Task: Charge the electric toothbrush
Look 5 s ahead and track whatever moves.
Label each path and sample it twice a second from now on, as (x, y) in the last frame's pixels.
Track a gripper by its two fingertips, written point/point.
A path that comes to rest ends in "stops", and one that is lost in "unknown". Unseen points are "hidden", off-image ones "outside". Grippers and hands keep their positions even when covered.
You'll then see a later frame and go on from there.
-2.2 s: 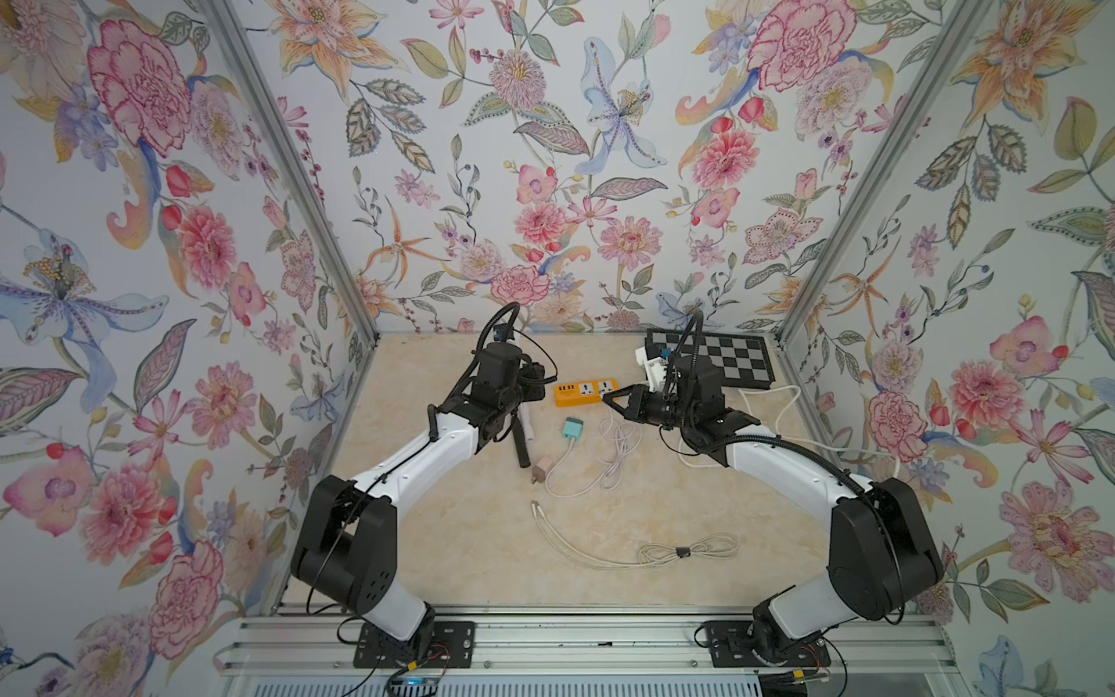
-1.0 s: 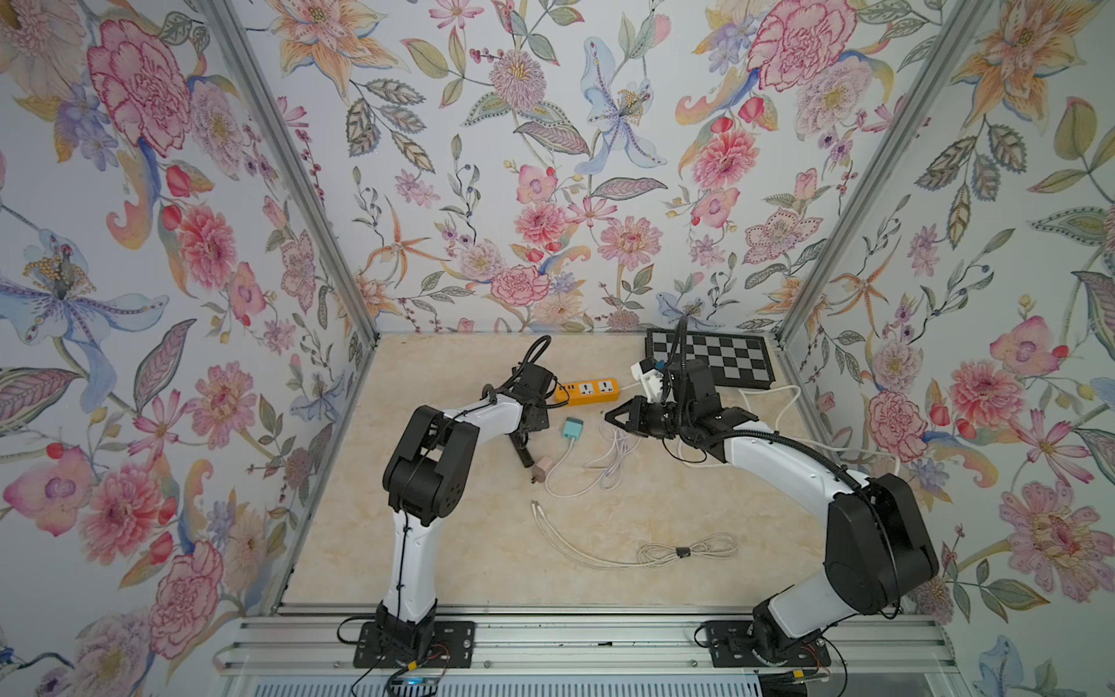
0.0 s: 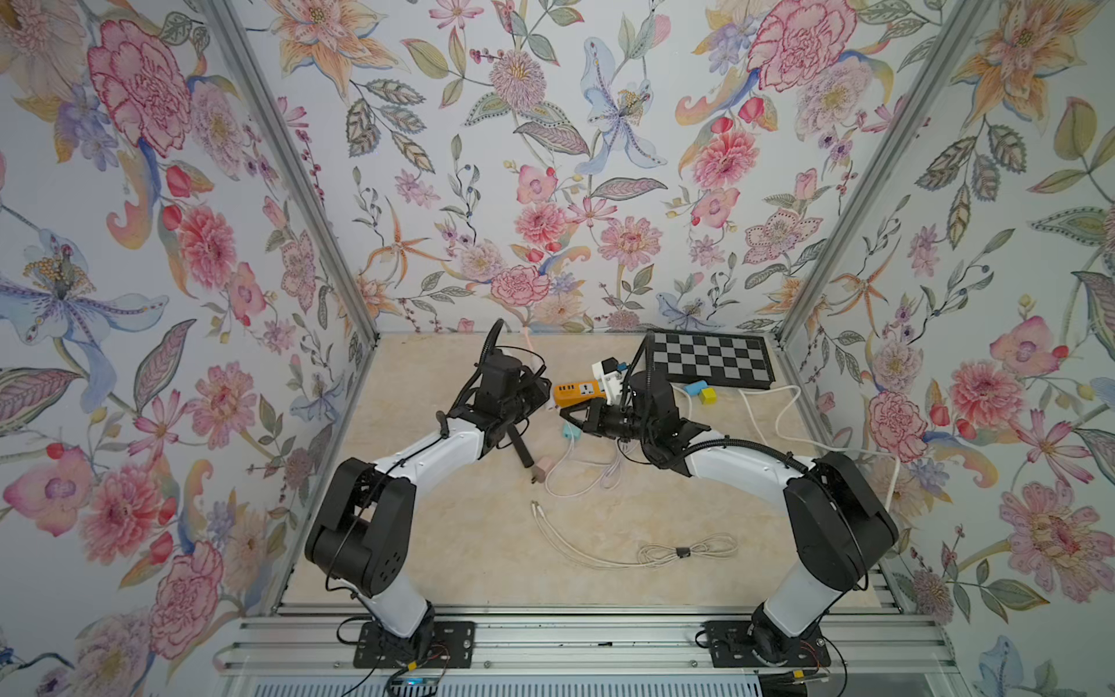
white and pink electric toothbrush: (538, 375) (540, 369) (539, 367) (538, 365) (539, 362) (540, 360) (540, 357) (539, 352) (543, 357) (538, 390) (531, 404)
robot's left gripper: (543, 387)/(548, 380) (545, 384)/(550, 377) (545, 384)/(549, 376) (544, 378)/(548, 370) (543, 376)/(547, 369) (545, 375)/(550, 368) (546, 373)/(551, 366) (553, 366)/(558, 360) (554, 372)/(560, 366) (536, 390)/(543, 384) (530, 411)/(540, 404)
robot's right gripper: (561, 412)/(562, 412) (559, 410)/(560, 410) (556, 411)/(557, 411) (556, 404)/(557, 404) (556, 402)/(557, 402) (557, 402)/(558, 402) (558, 399)/(559, 399) (565, 393)/(565, 393) (566, 396)/(567, 396) (601, 392)/(612, 392) (610, 408)/(624, 408)

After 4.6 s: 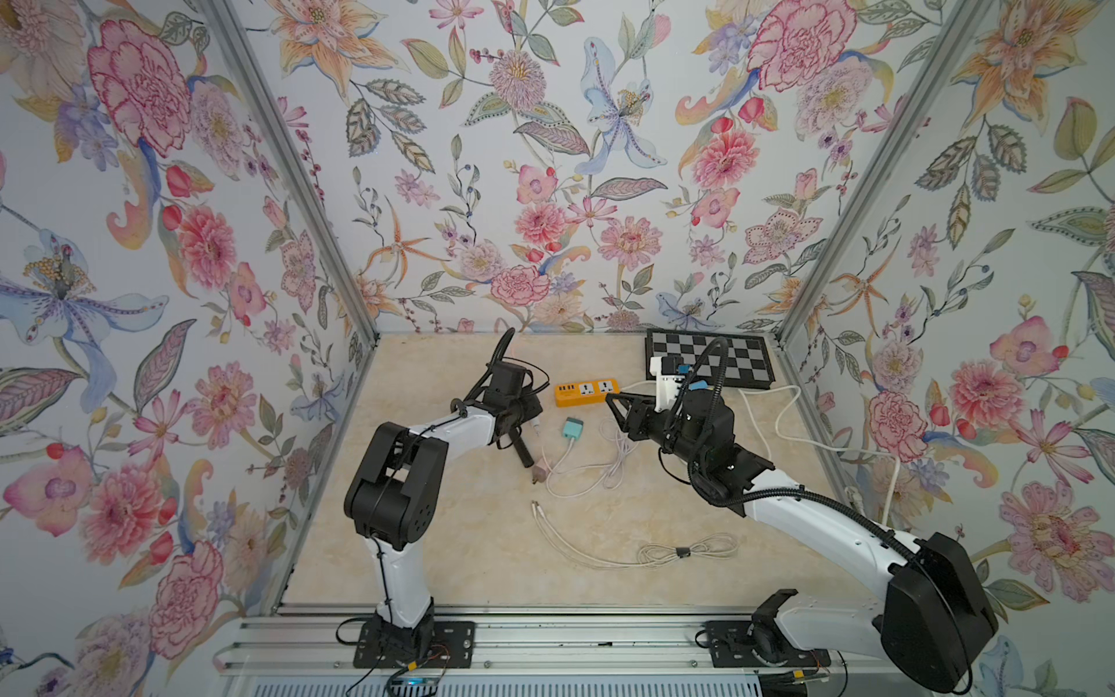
teal charger plug: (571, 427) (571, 427) (571, 427) hidden (573, 415) (581, 404) (585, 401) hidden hidden hidden hidden
orange power strip: (587, 392) (587, 392) (587, 392) (587, 392) (587, 392) (587, 392) (587, 392) (587, 392) (587, 392) (587, 392) (581, 418)
robot's left gripper: (529, 405)/(536, 400) (525, 412)/(540, 402) (565, 396)/(587, 393) (568, 422)/(585, 422) (569, 415)/(580, 405) (578, 400)/(581, 384) (581, 404)/(583, 388) (547, 384)/(557, 362) (502, 382)/(534, 378) (494, 407)/(530, 417) (493, 410)/(531, 422)
robot's right gripper: (608, 396)/(620, 396) (609, 409)/(625, 409) (608, 417)/(626, 416) (615, 425)/(636, 424) (618, 409)/(640, 411) (579, 423)/(597, 422) (576, 406)/(585, 405) (589, 389)/(598, 386) (614, 387)/(622, 383) (610, 371)/(618, 367) (608, 407)/(615, 401)

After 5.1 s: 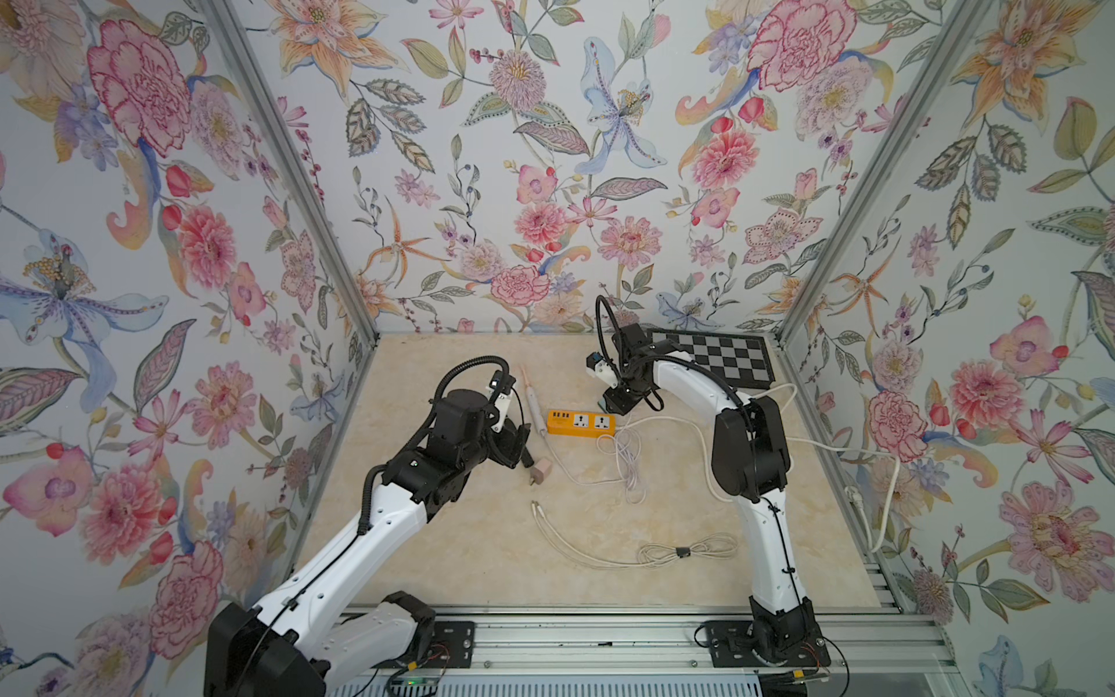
white charging cable with black tie: (641, 549) (641, 549) (641, 549) (641, 549) (641, 549) (641, 549) (641, 549) (641, 549) (641, 549) (641, 549) (622, 512)
robot's left gripper: (493, 410)/(531, 423) (491, 412)/(530, 425) (489, 413)/(528, 426) (487, 413)/(529, 427) (488, 416)/(531, 431) (484, 416)/(526, 430) (481, 425)/(510, 424) (531, 498)/(544, 488) (537, 505)/(546, 498) (546, 500)/(547, 499) (565, 397)/(566, 396)
robot's right gripper: (609, 410)/(615, 403) (609, 424)/(610, 413) (612, 420)/(612, 410) (611, 431)/(610, 421) (608, 431)/(607, 422) (601, 430)/(600, 413) (572, 391)/(581, 369) (573, 443)/(594, 437) (582, 429)/(605, 424) (589, 429)/(614, 426) (588, 427)/(603, 428)

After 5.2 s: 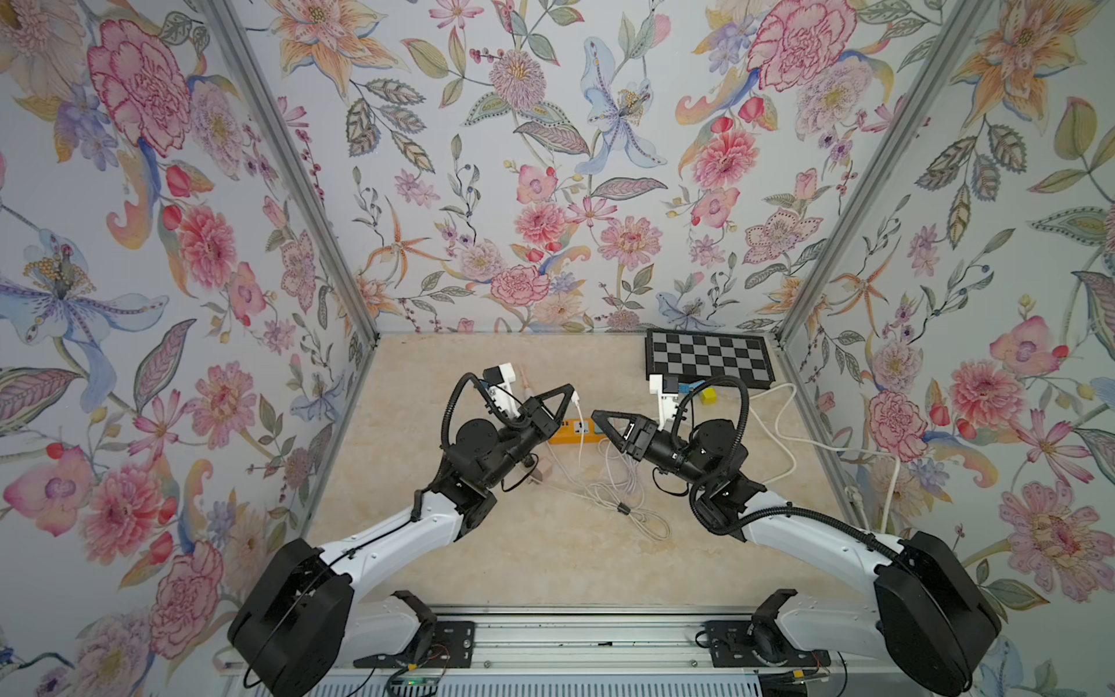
white charging cable with black tie: (613, 497) (615, 495) (615, 495) (617, 496) (627, 503) (643, 520) (650, 523) (657, 526) (662, 528) (667, 512) (667, 509)
pink charger plug: (538, 474) (538, 474) (538, 474) (538, 474) (538, 474) (538, 474) hidden hidden hidden hidden (593, 406)
robot's left gripper: (571, 388)/(571, 388) (572, 384)/(572, 384) (574, 383)/(574, 383) (552, 382)/(565, 367) (498, 412)/(524, 397) (510, 440)/(530, 430) (529, 450)/(551, 456) (532, 471)/(549, 473) (557, 447)/(567, 451) (584, 394)/(586, 406) (597, 400)/(595, 412)
robot's right gripper: (593, 414)/(600, 415) (585, 408)/(585, 408) (575, 395)/(575, 395) (576, 397)/(576, 397) (591, 419)/(592, 419) (644, 418)/(646, 418) (669, 422)/(671, 422) (666, 425)/(667, 425) (648, 430)/(649, 430) (642, 416)/(643, 415) (629, 419)/(629, 419)

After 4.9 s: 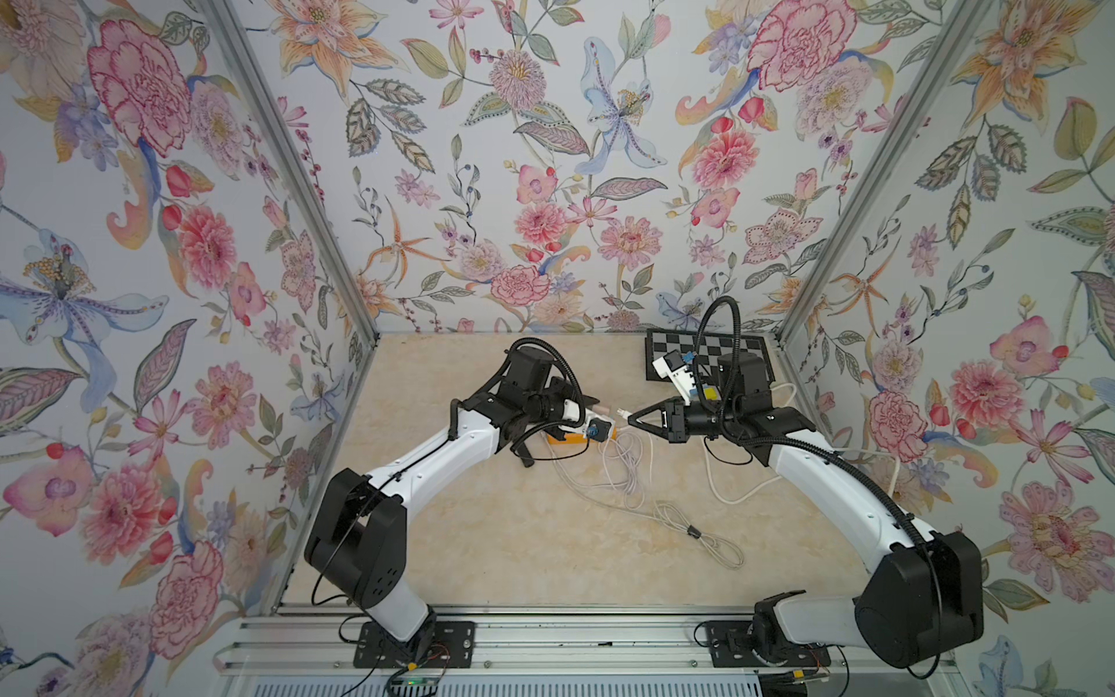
pink charger plug: (592, 406) (597, 407) (600, 408) (601, 408) (603, 406) (603, 405) (602, 410) (598, 413) hidden (554, 504) (554, 502)
robot's left gripper: (596, 401)/(594, 413) (600, 401)/(598, 414) (602, 398)/(599, 410) (603, 398)/(601, 410) (605, 399)/(603, 412) (605, 395)/(603, 407) (606, 399)/(604, 412) (601, 401)/(600, 414) (573, 501)/(572, 514) (546, 507)/(546, 523) (540, 451)/(559, 477)

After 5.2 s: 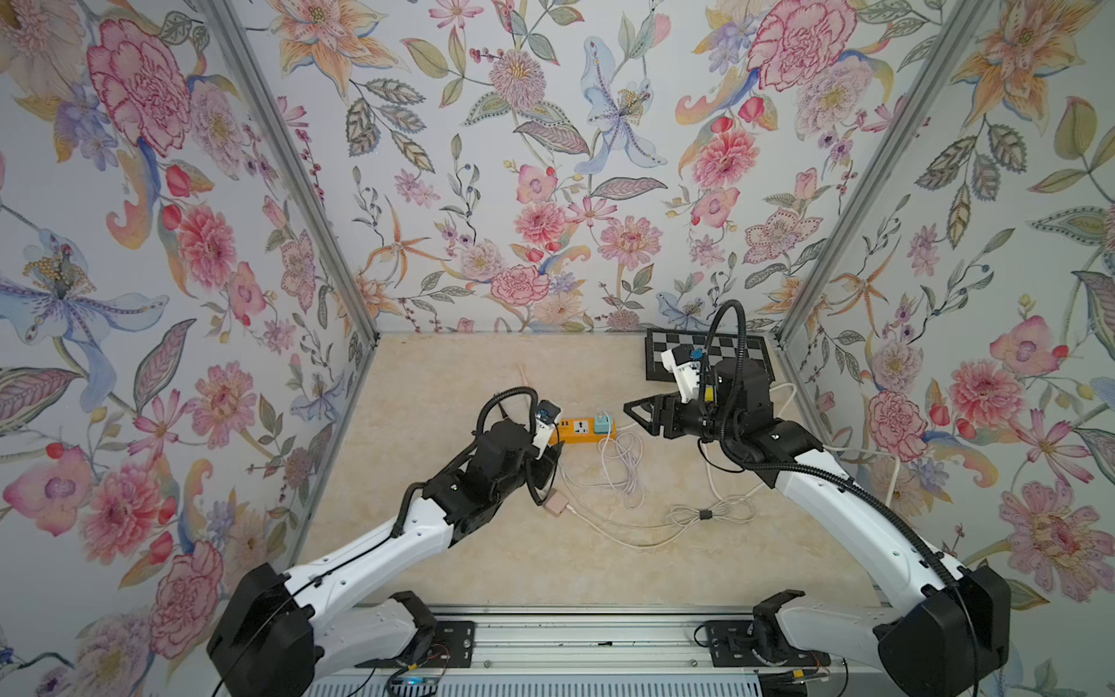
white charging cable with black tie: (666, 521) (666, 521) (666, 521) (665, 521) (663, 520) (649, 509) (633, 491) stops
robot's left gripper: (546, 432)/(565, 442) (554, 461)/(560, 461) (555, 474)/(561, 474) (557, 471)/(566, 470) (558, 471)/(561, 471) (568, 414)/(570, 414) (589, 376)/(590, 375) (591, 374)/(591, 373) (582, 361)/(592, 359) (590, 373)/(595, 373) (589, 374)/(594, 373)
robot's right gripper: (625, 407)/(643, 404) (639, 406)/(657, 406) (640, 405)/(658, 405) (640, 407)/(658, 406) (640, 407)/(658, 406) (627, 401)/(643, 404) (602, 389)/(604, 392) (591, 388)/(591, 388) (593, 397)/(594, 397) (590, 406)/(590, 405) (589, 406)/(590, 406)

